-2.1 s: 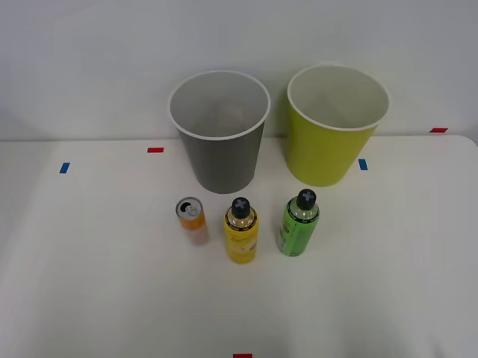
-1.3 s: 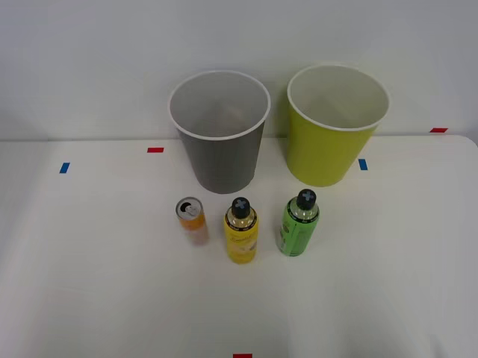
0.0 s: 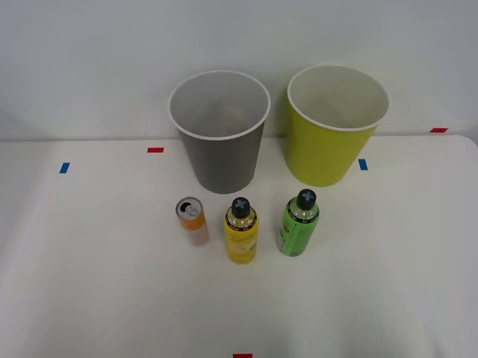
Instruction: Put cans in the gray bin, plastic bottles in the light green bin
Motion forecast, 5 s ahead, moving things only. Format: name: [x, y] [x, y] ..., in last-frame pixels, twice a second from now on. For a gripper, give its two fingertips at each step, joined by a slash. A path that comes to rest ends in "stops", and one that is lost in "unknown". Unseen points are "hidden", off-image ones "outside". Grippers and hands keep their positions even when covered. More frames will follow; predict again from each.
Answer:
robot's right gripper: outside outside outside outside [354, 344]/[418, 339] [343, 334]/[406, 328] [310, 284]/[365, 276] [282, 235]/[332, 228] [276, 218]/[325, 210] [273, 209]/[320, 200] [274, 209]/[321, 200]

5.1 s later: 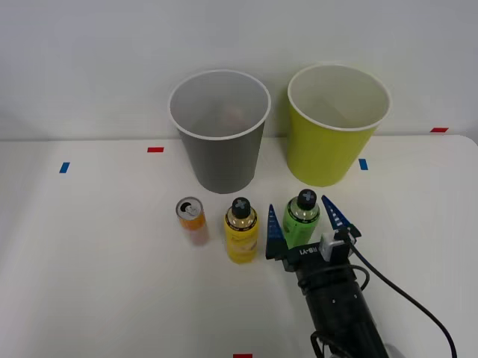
green plastic bottle: [299, 225] [299, 225] [299, 225] [299, 225] [303, 226] [314, 228] [335, 228] [371, 203] [373, 122] [374, 53] [372, 31]
robot's right gripper: [273, 209]/[321, 200] [275, 213]/[322, 205] [274, 216]/[321, 207] [270, 213]/[318, 204] [287, 210]/[311, 205] [295, 210]/[311, 207] [327, 213]/[337, 212] [365, 184]/[374, 184] [374, 92]/[383, 94] [374, 17]/[384, 19] [374, 3]/[384, 5]

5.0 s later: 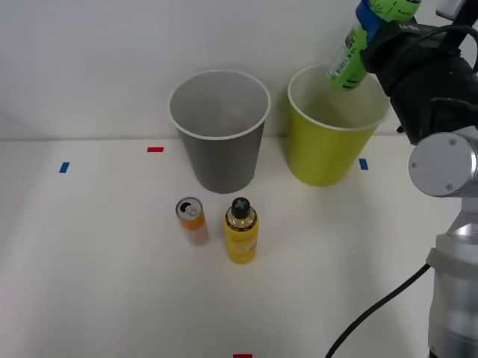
green plastic bottle: [372, 31] [372, 26] [369, 27] [355, 46] [326, 117] [336, 131] [326, 139] [318, 144] stops
robot's right gripper: [374, 3]/[384, 5] outside [361, 5]/[371, 4] [352, 3]/[381, 3] outside/[393, 2] [337, 0]/[392, 2] outside/[395, 1] [352, 21]/[408, 23] [366, 99]/[424, 105] [392, 188]/[457, 198] [410, 261]/outside

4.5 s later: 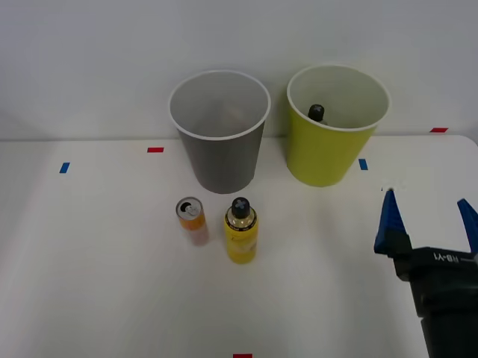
robot's right gripper: [393, 194]/[458, 204] [411, 266]/outside [418, 331]/outside [413, 356]/outside outside outside outside outside outside outside outside

